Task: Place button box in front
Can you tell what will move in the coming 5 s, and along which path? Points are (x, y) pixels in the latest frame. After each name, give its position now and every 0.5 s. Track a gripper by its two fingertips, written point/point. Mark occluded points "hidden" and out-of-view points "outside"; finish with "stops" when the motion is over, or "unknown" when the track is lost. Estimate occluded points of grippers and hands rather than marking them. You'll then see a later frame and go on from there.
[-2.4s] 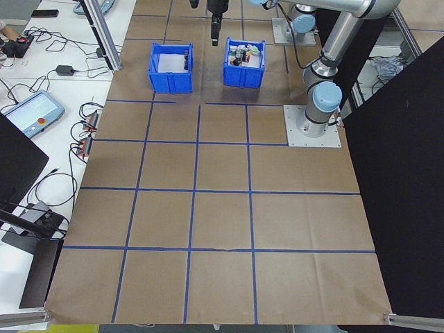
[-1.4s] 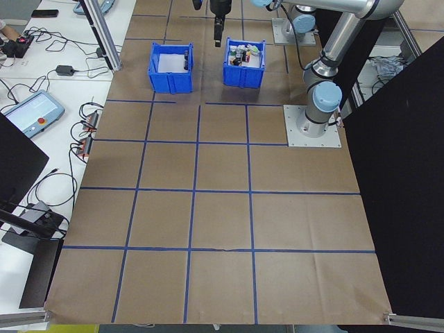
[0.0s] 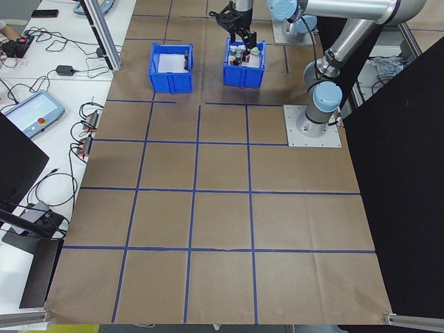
blue bin with buttons: (244, 64) (244, 64) (244, 64) (244, 64) (244, 64) (244, 64) (244, 64) (244, 64) (243, 64) (236, 64) (228, 66)
blue bin with white liner: (171, 69) (171, 69) (171, 69) (171, 69) (171, 69) (171, 69) (171, 69) (168, 64) (165, 54) (165, 27) (168, 5)
left gripper: outside outside (168, 37)/(187, 39) (171, 46)/(190, 46) (177, 57)/(195, 57) (181, 62)/(196, 62) (185, 66)/(198, 66) (183, 61)/(193, 60) (181, 56)/(189, 56) outside outside
right gripper: (248, 54)/(234, 45) (261, 55)/(245, 49) (274, 56)/(256, 52) (276, 56)/(258, 54) (273, 56)/(257, 55) (273, 60)/(257, 58) (273, 64)/(257, 62) (270, 64)/(258, 62) (267, 64)/(258, 62) (260, 61)/(253, 60) (251, 60)/(247, 60)

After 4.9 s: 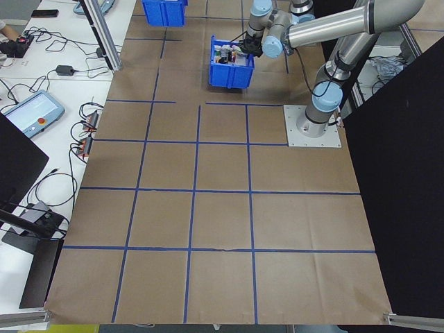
blue bin with buttons: (231, 65) (216, 72) (191, 69) (168, 64) (170, 63) stops
blue bin with white liner: (164, 6) (184, 1) (195, 1) (204, 1) (207, 1) (210, 1) hidden (225, 15) (228, 24) (232, 34) (234, 42)
right gripper: (254, 59)/(250, 58) (239, 66)/(235, 65) (214, 63)/(210, 62) (190, 58)/(185, 57) (192, 56)/(184, 54) (194, 54)/(183, 51) (198, 51)/(186, 46) (209, 60)/(200, 49) (218, 64)/(212, 52) (227, 66)/(225, 55) (231, 67)/(231, 57)

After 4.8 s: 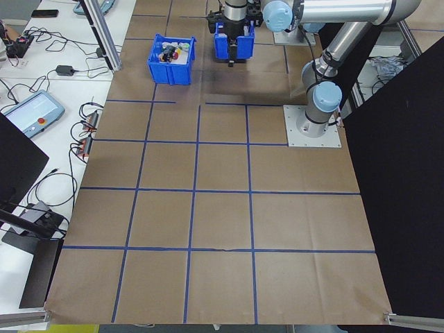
blue bin with white liner: (234, 40) (234, 45) (234, 50) (234, 54) stops
left gripper: (249, 32)/(254, 32) (249, 38)/(255, 37) (248, 43)/(257, 43) (247, 48)/(258, 47) (245, 43)/(257, 42) (243, 38)/(256, 38) (241, 34)/(255, 35) outside outside outside outside

